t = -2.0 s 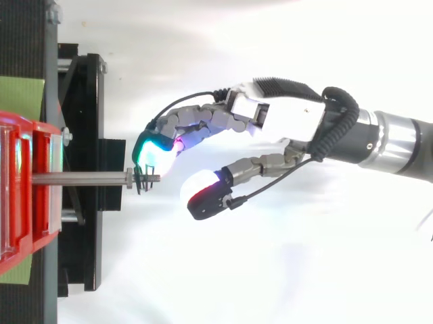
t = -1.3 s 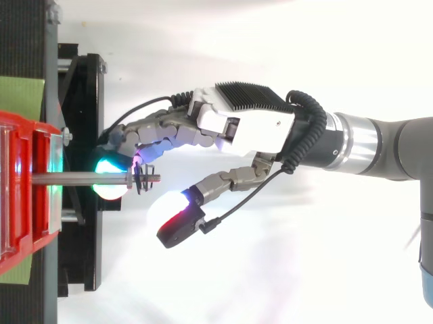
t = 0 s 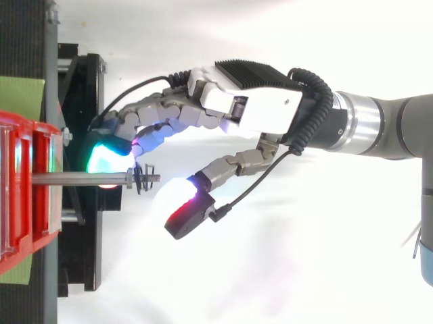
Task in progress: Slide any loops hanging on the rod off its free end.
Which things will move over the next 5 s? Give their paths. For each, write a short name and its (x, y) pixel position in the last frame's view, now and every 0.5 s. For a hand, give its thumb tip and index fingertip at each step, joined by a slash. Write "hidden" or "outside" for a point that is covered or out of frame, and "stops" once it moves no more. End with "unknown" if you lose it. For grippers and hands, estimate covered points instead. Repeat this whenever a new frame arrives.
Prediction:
black rectangular loop: (138, 180) (138, 180) (137, 180) (139, 182) (144, 189) (157, 201) (206, 211) (223, 207) (220, 216) (200, 209) (186, 197)
black rectangular loop: (150, 178) (150, 178) (150, 178) (152, 182) (157, 189) (170, 201) (219, 207) (238, 198) (238, 209) (237, 205) (238, 202)
black rectangular loop: (141, 178) (141, 178) (142, 178) (145, 181) (149, 188) (162, 200) (211, 209) (227, 204) (227, 213) (223, 209) (222, 206)
robot hand with glowing fingertips: (158, 220)/(102, 185) (156, 219)/(110, 186) (157, 216)/(119, 190) (154, 212)/(130, 198) (156, 216)/(140, 205) (173, 228)/(157, 215) (220, 234)/(204, 221) (238, 237)/(226, 224) (238, 247)/(222, 232) stops

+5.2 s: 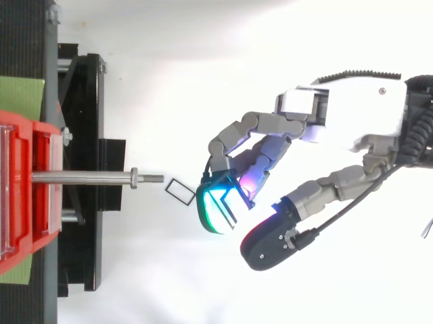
black rectangular loop: (238, 201) (245, 212) (240, 201) (237, 195) (236, 197) (236, 204) (235, 211) (232, 212) (232, 209) (237, 208) (238, 204)
black rectangular loop: (222, 205) (238, 210) (224, 203) (217, 199) (220, 196) (227, 192) (234, 188) (231, 186) (231, 186) (233, 185) (236, 185)
robot hand with glowing fingertips: (238, 247)/(223, 233) (241, 249)/(221, 233) (237, 245)/(219, 231) (233, 240)/(217, 231) (231, 238)/(216, 230) (231, 237)/(214, 228) (231, 236)/(212, 225) (226, 226)/(212, 224) (225, 224)/(212, 224) (227, 228)/(213, 224) (227, 222)/(216, 225)

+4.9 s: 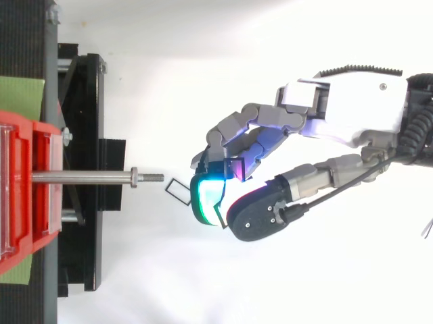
black rectangular loop: (235, 204) (247, 205) (248, 207) (256, 209) (268, 204) (273, 203) (275, 204) (280, 205) (287, 207) (293, 207) (297, 204)
black rectangular loop: (233, 184) (246, 187) (243, 191) (250, 197) (263, 191) (267, 189) (269, 189) (274, 191) (282, 197) (289, 191) (292, 190)
robot hand with glowing fingertips: (225, 220)/(214, 225) (234, 228)/(223, 225) (236, 223)/(228, 229) (244, 234)/(233, 228) (251, 227)/(249, 227) (254, 223)/(256, 228) (255, 220)/(262, 229) (261, 222)/(267, 229) (270, 227)/(271, 228) (276, 229)/(272, 224) (280, 231)/(274, 221)

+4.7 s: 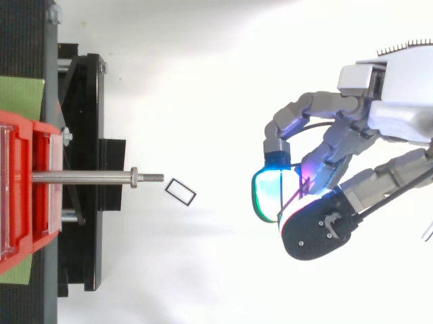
black rectangular loop: (297, 205) (297, 203) (291, 204) (291, 204) (292, 207) (292, 213) (292, 218) (281, 220) (265, 219) (248, 219) (248, 219)
robot hand with glowing fingertips: (280, 232)/(273, 222) (279, 230)/(274, 221) (267, 201)/(274, 219) (263, 195)/(274, 218) (266, 204)/(275, 217) (267, 205)/(275, 217) (268, 206)/(275, 217) (269, 206)/(277, 216) (270, 207)/(281, 214) (271, 208)/(284, 212) (266, 204)/(273, 207)

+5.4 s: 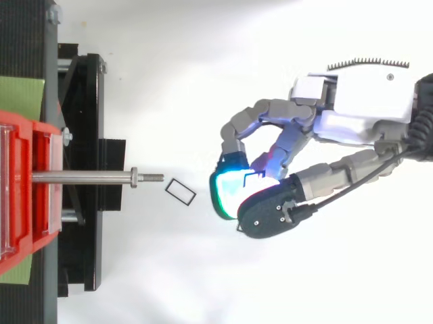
robot hand with glowing fingertips: (235, 217)/(231, 219) (231, 221)/(223, 222) stops

